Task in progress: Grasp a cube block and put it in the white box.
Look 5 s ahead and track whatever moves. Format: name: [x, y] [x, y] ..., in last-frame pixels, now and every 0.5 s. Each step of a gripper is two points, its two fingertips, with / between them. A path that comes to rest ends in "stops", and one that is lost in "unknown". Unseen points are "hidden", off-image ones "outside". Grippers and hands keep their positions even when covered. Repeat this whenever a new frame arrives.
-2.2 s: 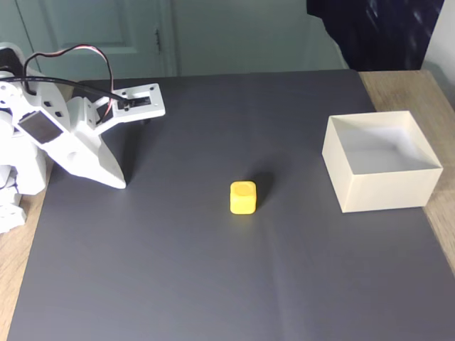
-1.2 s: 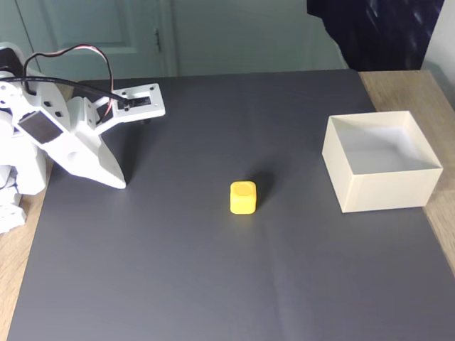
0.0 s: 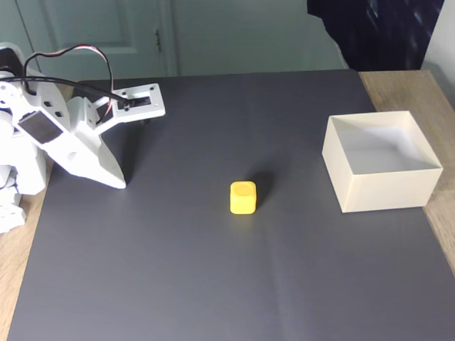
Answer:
gripper: [127, 188]/[127, 188] [127, 188]/[127, 188] [127, 188]/[127, 188] [127, 191]/[127, 191] [148, 183]/[148, 182] [224, 166]/[226, 165] [249, 175]/[258, 166] [248, 198]/[272, 177] [254, 211]/[284, 189] [248, 227]/[280, 206] [253, 231]/[283, 212]

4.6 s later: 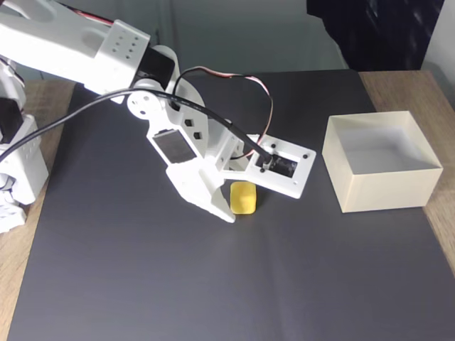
yellow cube: [243, 198] [243, 198] [244, 199] [250, 192] [278, 138] [325, 68] [375, 76] [393, 99] [399, 149] [398, 175] [397, 182]
gripper: [249, 229]/[281, 208] [252, 228]/[281, 210] [247, 220]/[261, 211] [248, 214]/[261, 205] [280, 158]/[291, 146] [345, 63]/[352, 45] [399, 84]/[406, 67] [411, 118]/[419, 102] [409, 126]/[423, 101] [400, 137]/[414, 113] [355, 83]/[356, 82]

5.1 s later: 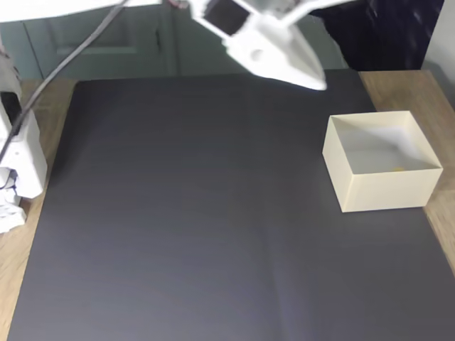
gripper: [334, 79]/[335, 78] [247, 102]/[248, 101] [214, 120]/[214, 120] [190, 130]/[190, 129] [174, 152]/[174, 151] [139, 186]/[139, 186] [129, 194]/[129, 194] stops

